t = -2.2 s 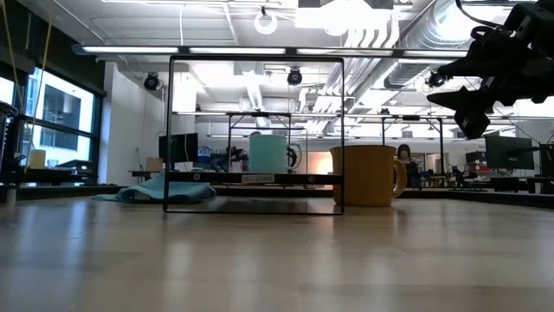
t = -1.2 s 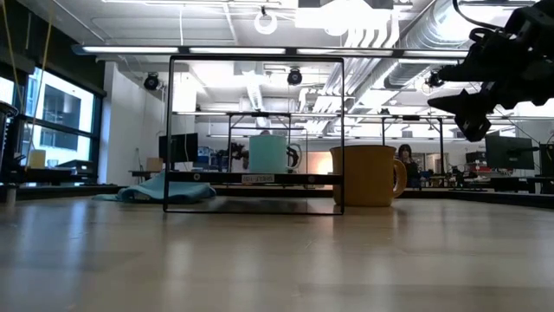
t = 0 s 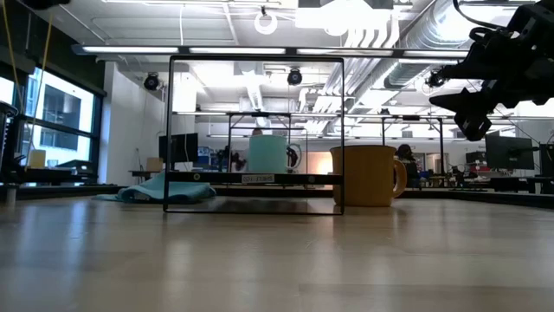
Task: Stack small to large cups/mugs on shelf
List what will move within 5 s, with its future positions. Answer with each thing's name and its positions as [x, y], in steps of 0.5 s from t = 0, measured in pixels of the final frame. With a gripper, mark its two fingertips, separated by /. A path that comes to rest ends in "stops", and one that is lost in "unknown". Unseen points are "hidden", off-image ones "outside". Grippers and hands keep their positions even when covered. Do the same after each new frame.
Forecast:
dark blue enamel mug: [0, 162] [1, 162] [6, 158] [3, 154] [3, 154] [3, 154] [3, 154] [1, 153] [1, 153] [40, 156] [104, 160]
robot's left gripper: outside [17, 161]/[41, 158] [20, 147]/[31, 128] [91, 90]/[107, 67] [16, 72]/[37, 70] outside outside outside outside [53, 157]/[53, 157] [158, 161]/[158, 161]

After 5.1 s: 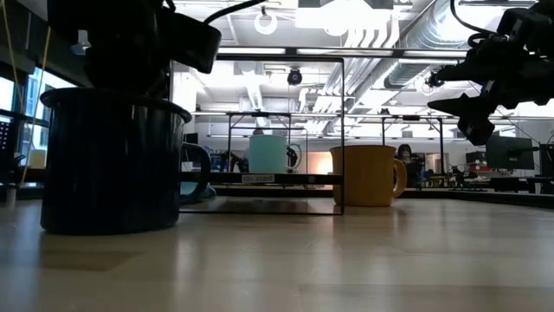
dark blue enamel mug: [117, 161] [59, 152] [54, 153] [54, 153] [43, 153] [28, 152] [13, 153] [19, 151] [69, 108] [171, 5] [241, 0]
robot's left gripper: [156, 163]/[156, 163] [139, 158]/[136, 156] [139, 157]/[142, 154] [97, 160]/[120, 155] outside/[32, 151] outside/[33, 141] outside [18, 155]/[21, 155] [87, 104]/[88, 104] [161, 14]/[162, 13] outside

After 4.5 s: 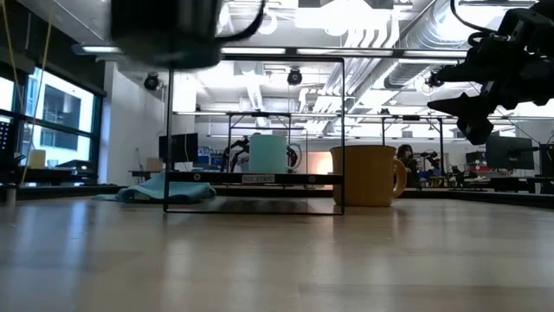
dark blue enamel mug: [171, 5] [241, 0] [252, 38] [260, 68] [264, 91] [268, 114] [269, 118] [268, 131] [266, 136] [261, 138] [258, 132]
robot's left gripper: [161, 14]/[162, 13] outside [229, 30]/[230, 30] [243, 74]/[243, 74] [252, 97]/[253, 97] [253, 110]/[253, 110] [252, 113]/[252, 113] [253, 124]/[253, 124] [249, 126]/[249, 126] [247, 126]/[248, 126] [240, 124]/[240, 124]

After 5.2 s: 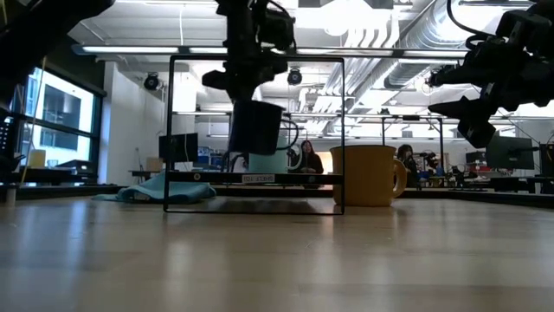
dark blue enamel mug: [258, 127] [270, 102] [259, 114] [260, 122] [262, 131] [263, 136] [264, 141] [266, 145] stops
robot's left gripper: [243, 117]/[243, 117] [253, 95]/[253, 95] [242, 108]/[242, 108] [242, 116]/[243, 116] [243, 124]/[243, 124] [248, 128]/[249, 128] [248, 133]/[248, 132] [249, 141]/[249, 140] stops
robot's right gripper: [436, 85]/[429, 110] [436, 85]/[429, 110] [436, 88]/[429, 112] [434, 90]/[429, 115] [431, 96]/[427, 119] stops

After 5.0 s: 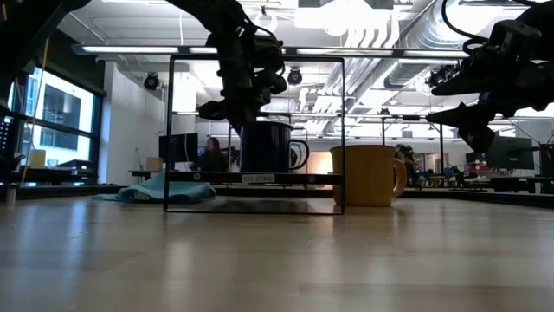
robot's left gripper: [248, 141]/[252, 140] [249, 141]/[252, 140] [246, 142]/[253, 139] [250, 131]/[263, 125] [224, 108]/[236, 104] [274, 35]/[286, 23] outside outside outside outside outside
robot's right gripper: [431, 96]/[427, 119] [431, 97]/[427, 119] [431, 97]/[426, 119] [431, 97]/[426, 119] [431, 96]/[427, 119] [425, 101]/[423, 123] [426, 116]/[424, 130] [427, 147]/[431, 152] [420, 161]/[421, 161] [406, 171]/[406, 169] [395, 175]/[396, 174]

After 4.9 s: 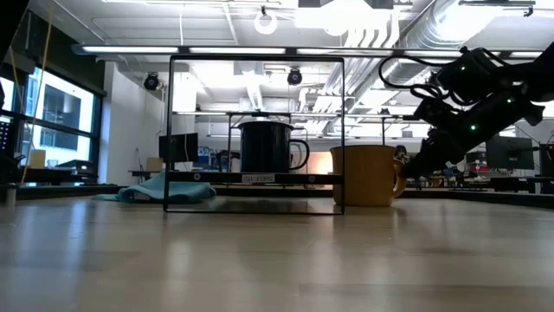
large mustard yellow mug: [366, 176] [361, 176] [357, 176] [357, 176] [357, 175] [365, 171] [375, 160] [370, 136] [361, 117] [354, 101] [338, 95]
robot's right gripper: [397, 175]/[398, 174] [387, 186]/[386, 186] [393, 181]/[391, 182] [388, 167]/[387, 168] [388, 166]/[387, 168] [396, 166]/[395, 167] [411, 147]/[410, 148] [400, 116]/[399, 117] [395, 101]/[394, 103] [392, 88]/[390, 90] [375, 80]/[374, 82]

